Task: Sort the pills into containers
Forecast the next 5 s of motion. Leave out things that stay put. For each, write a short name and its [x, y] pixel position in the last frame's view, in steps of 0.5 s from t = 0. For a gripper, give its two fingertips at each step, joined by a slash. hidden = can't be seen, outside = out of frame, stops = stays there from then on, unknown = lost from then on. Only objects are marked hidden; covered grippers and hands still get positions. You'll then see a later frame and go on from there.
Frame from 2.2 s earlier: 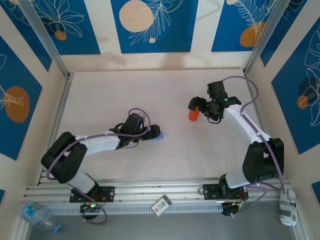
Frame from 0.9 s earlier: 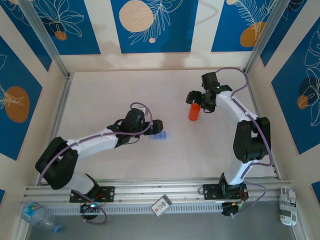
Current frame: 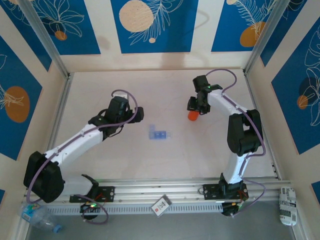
orange pill bottle: [194, 113] [183, 103] [172, 105] [166, 101] [161, 101] [162, 101] [161, 102] [162, 102] [162, 102] [161, 102] [161, 98]
orange bottle cap: hidden hidden [179, 98] [174, 94] [170, 97] [170, 97] [170, 96] [170, 97] [170, 97] [168, 96] [166, 91]
robot's left gripper: [122, 112]/[139, 111] [132, 98]/[149, 104] [147, 96]/[160, 107] [156, 97]/[165, 110] [159, 97]/[166, 108] [161, 98]/[167, 107] [161, 100]/[167, 109] [161, 99]/[168, 108] [162, 100]/[167, 108] [163, 103]/[167, 109] [162, 100]/[166, 105]
robot's right gripper: [191, 109]/[199, 110] [180, 98]/[189, 99] [170, 100]/[178, 101] [167, 95]/[174, 97] [162, 95]/[168, 97] [161, 98]/[167, 100] [161, 96]/[167, 99] [162, 99]/[167, 101] [161, 98]/[166, 101] [161, 98]/[166, 101] [174, 91]/[182, 98]

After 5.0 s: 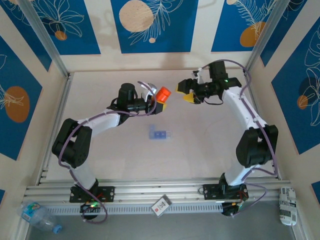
robot's right gripper: [175, 91]/[182, 98] [172, 90]/[181, 97] [165, 89]/[173, 95] [163, 90]/[171, 96] [163, 91]/[168, 94] [168, 90]/[174, 92] [167, 87]/[176, 94] [164, 90]/[170, 95] [165, 90]/[169, 93] [168, 87]/[175, 89] [170, 85]/[178, 92]

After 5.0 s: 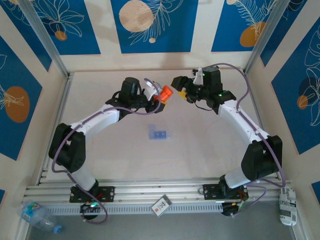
robot's right gripper: [170, 84]/[178, 92] [164, 88]/[172, 95] [164, 90]/[169, 94] [166, 89]/[170, 91] [172, 83]/[179, 89] [165, 85]/[172, 91] [165, 88]/[169, 92] [164, 88]/[168, 92] [164, 86]/[169, 89] [171, 84]/[179, 91] [166, 86]/[174, 94]

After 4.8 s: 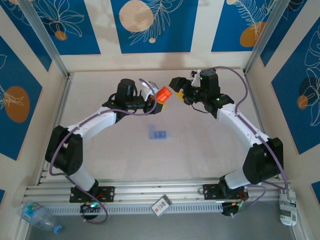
robot's right gripper: [169, 85]/[176, 93] [163, 86]/[170, 94] [162, 88]/[166, 93] [163, 87]/[169, 90] [168, 84]/[175, 91] [162, 87]/[170, 94] [162, 88]/[167, 92] [165, 89]/[170, 92] [171, 85]/[178, 94] [164, 86]/[172, 95] [162, 89]/[168, 95]

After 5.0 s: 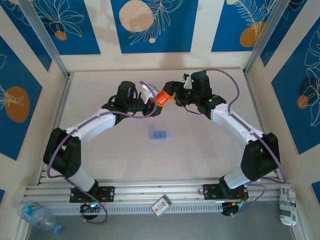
orange pill bottle: [161, 99] [161, 99] [162, 98] [160, 97] [159, 98] [160, 99] [161, 99] [162, 98] [162, 98] [158, 98] [153, 101]
orange bottle cap: [167, 94] [167, 94] [168, 92] [166, 92] [165, 92] [166, 93] [167, 93] [168, 92] [178, 88] [188, 101] [191, 121]
robot's left gripper: [160, 101]/[164, 108] [160, 101]/[164, 107] [163, 99]/[166, 105] [159, 100]/[164, 106] [158, 100]/[162, 107] [158, 101]/[163, 108] [160, 101]/[164, 107] [163, 100]/[166, 105] [164, 102]/[165, 107] [160, 100]/[163, 105] [153, 102]/[157, 107]
robot's right gripper: [162, 89]/[168, 95] [163, 90]/[167, 94] [165, 87]/[168, 88] [169, 82]/[176, 88] [161, 85]/[170, 93] [161, 89]/[165, 93] [163, 88]/[167, 91] [165, 86]/[168, 87] [173, 82]/[176, 82] [183, 95]/[189, 98] [188, 116]/[196, 119]

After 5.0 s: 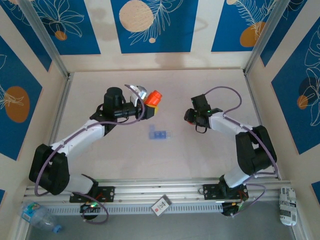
orange pill bottle: [153, 101] [151, 103] [149, 107] [146, 113] [143, 118] [143, 118] [143, 123] [143, 131] [144, 135] stops
orange bottle cap: [191, 121] [191, 126] [191, 128] [191, 128] [191, 128] [191, 128] [191, 128] [191, 128] hidden hidden hidden
robot's left gripper: [153, 102]/[157, 108] [151, 104]/[156, 110] [149, 111]/[154, 115] [143, 116]/[149, 120] [141, 121]/[147, 124] [141, 121]/[147, 125] [142, 127]/[148, 130] [141, 136]/[148, 139] [142, 141]/[148, 143] stops
robot's right gripper: [188, 117]/[196, 119] [186, 123]/[199, 127] [181, 110]/[188, 113] [167, 118]/[170, 119] [162, 127]/[165, 128] [162, 128]/[165, 129] [167, 120]/[175, 122] [166, 125]/[176, 126] [166, 132]/[177, 131] stops

